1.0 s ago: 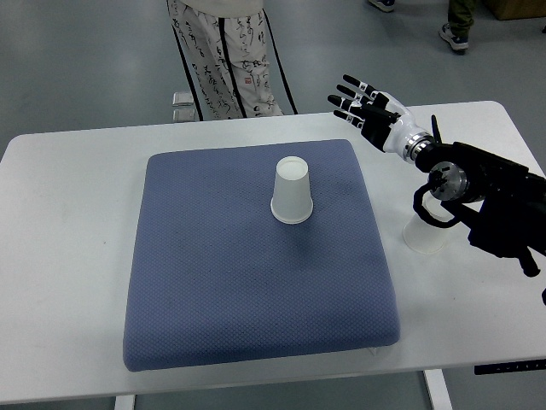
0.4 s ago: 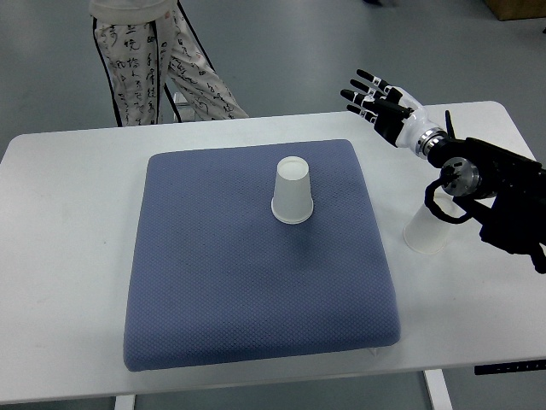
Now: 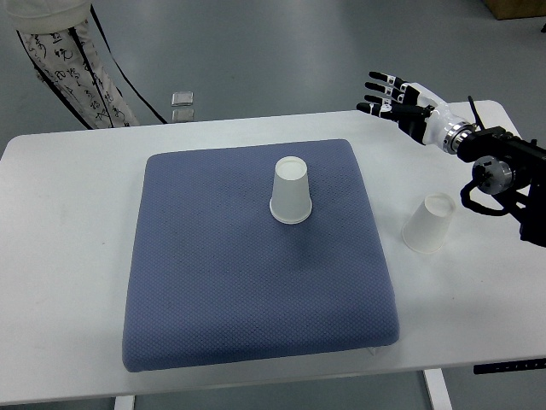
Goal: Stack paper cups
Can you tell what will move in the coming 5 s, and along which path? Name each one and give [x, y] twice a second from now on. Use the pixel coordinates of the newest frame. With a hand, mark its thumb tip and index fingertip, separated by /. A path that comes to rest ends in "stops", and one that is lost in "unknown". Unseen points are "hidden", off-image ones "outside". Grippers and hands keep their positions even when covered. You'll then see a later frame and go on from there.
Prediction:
white paper cup: [429, 224] [429, 224] [429, 224] [427, 222] [431, 221] [434, 219] [382, 149] [293, 150] [299, 145] [299, 154] [293, 177]
five-fingered robot hand: [381, 113]/[369, 74] [383, 144]/[369, 97] [449, 220]/[407, 182] [437, 232]/[398, 193] [442, 232]/[411, 208] [441, 227]/[417, 209] [391, 157]/[364, 138] [304, 159]/[273, 141] [308, 154]/[279, 138] [308, 162]/[280, 146] [301, 173]/[256, 138]

